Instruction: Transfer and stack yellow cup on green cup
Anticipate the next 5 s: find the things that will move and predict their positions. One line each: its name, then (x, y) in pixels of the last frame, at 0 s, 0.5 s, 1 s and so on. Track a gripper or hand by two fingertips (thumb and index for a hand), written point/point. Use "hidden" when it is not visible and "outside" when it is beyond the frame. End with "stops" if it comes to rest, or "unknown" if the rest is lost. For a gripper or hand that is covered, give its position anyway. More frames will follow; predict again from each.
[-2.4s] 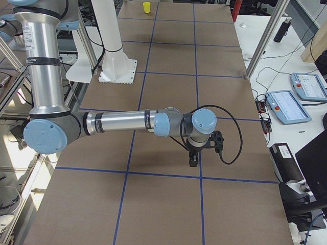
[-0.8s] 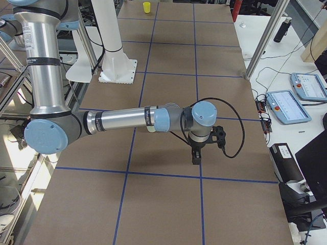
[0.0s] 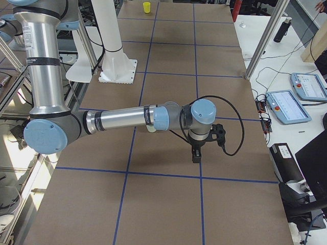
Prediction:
human hand: (319, 11)/(315, 9) (316, 14)/(312, 12) (314, 15)/(309, 14) (313, 14)/(308, 13) (312, 14)/(308, 12) (312, 14)/(307, 12) (312, 14)/(307, 11) (312, 14)/(307, 11) (314, 12)/(309, 10) (316, 11)/(312, 8) outside
robot's left gripper: outside outside/(156, 3) (145, 7)/(153, 9) (145, 8)/(152, 10) (145, 8)/(152, 9) (144, 8)/(152, 9) (142, 9)/(150, 10) (142, 9)/(149, 9) (142, 7)/(149, 7) (142, 5)/(148, 6) outside/(148, 0)
robot's right gripper: (193, 141)/(195, 159) (194, 140)/(196, 157) (194, 139)/(197, 156) (194, 138)/(197, 155) (194, 138)/(197, 155) (195, 136)/(198, 153) (195, 136)/(198, 153) (195, 136)/(198, 153) (195, 136)/(198, 153) stops

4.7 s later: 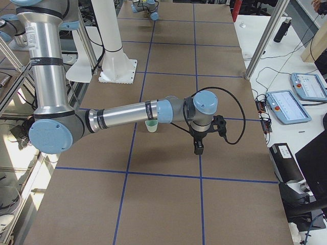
yellow cup: hidden hidden hidden hidden hidden hidden hidden (193, 10) (186, 15) (179, 25) (173, 36)
robot's left gripper: (142, 3)/(147, 4) outside outside outside outside (205, 1)/(208, 6) (202, 8)/(203, 10) (196, 14)/(193, 16) (187, 21)/(183, 22) (182, 30)/(176, 31) (173, 44)/(168, 45)
robot's right gripper: (194, 135)/(196, 152) (193, 135)/(195, 152) (192, 135)/(195, 152) (192, 134)/(195, 151) (193, 133)/(196, 150) (193, 131)/(196, 148) (192, 122)/(195, 138) (192, 112)/(195, 128) (197, 83)/(197, 96) (186, 62)/(186, 75) (180, 54)/(180, 66)

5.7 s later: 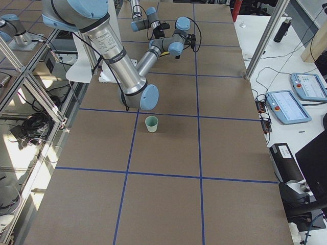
robot's right gripper: (177, 47)/(177, 58) (173, 43)/(173, 54) (173, 45)/(173, 55) (171, 46)/(170, 56) (169, 47)/(169, 56) (168, 49)/(167, 57) (165, 50)/(164, 57) (163, 51)/(163, 58) stops

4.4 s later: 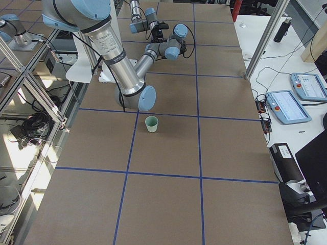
yellow cup: hidden hidden hidden hidden hidden hidden hidden (185, 66) (194, 71) (191, 84) (187, 95)
robot's left gripper: (166, 53)/(160, 53) (166, 53)/(159, 53) (165, 53)/(159, 53) (165, 53)/(159, 54) (166, 52)/(157, 53) (166, 52)/(157, 52) (166, 52)/(157, 52) (167, 50)/(159, 50) (179, 44)/(172, 46) (196, 30)/(192, 35) (204, 14)/(202, 19)
robot's right gripper: (163, 52)/(162, 58) (162, 53)/(162, 57) (162, 54)/(162, 56) (162, 54)/(162, 55) (162, 54)/(162, 55) (163, 55)/(163, 55) (168, 57)/(168, 58) (182, 67)/(182, 67) (196, 74)/(197, 74) (198, 85)/(198, 85) (190, 100)/(190, 100)

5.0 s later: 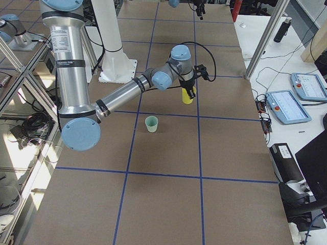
yellow cup: (188, 95) (178, 101) (168, 106) (157, 112) (154, 114) (153, 115) (153, 116) (151, 121) stops
robot's left gripper: (204, 15)/(201, 20) (203, 8)/(201, 13) (202, 5)/(199, 10) (201, 5)/(199, 10) (201, 5)/(199, 10) (201, 5)/(199, 10) (201, 5)/(199, 10) (201, 5)/(199, 10) (201, 5)/(199, 10) outside/(197, 3) outside
robot's right gripper: (191, 99)/(191, 99) (182, 111)/(182, 111) (170, 114)/(170, 115) (160, 115)/(160, 116) (158, 117)/(158, 117) (157, 118)/(157, 119) (157, 118)/(158, 119) (157, 117)/(158, 121) (156, 113)/(160, 123) (165, 117)/(168, 129) (178, 122)/(180, 136)

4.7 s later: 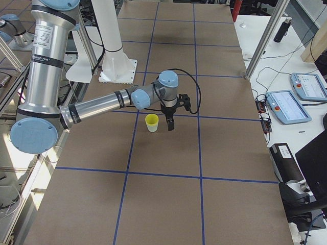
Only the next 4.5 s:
robot's left gripper: outside/(195, 1) outside outside outside outside outside stops
robot's right gripper: (171, 116)/(174, 130) (180, 127)/(182, 141) (185, 136)/(186, 151) (185, 144)/(186, 161) (181, 146)/(181, 164) (180, 148)/(179, 165) (180, 145)/(179, 162) (179, 139)/(178, 157) stops

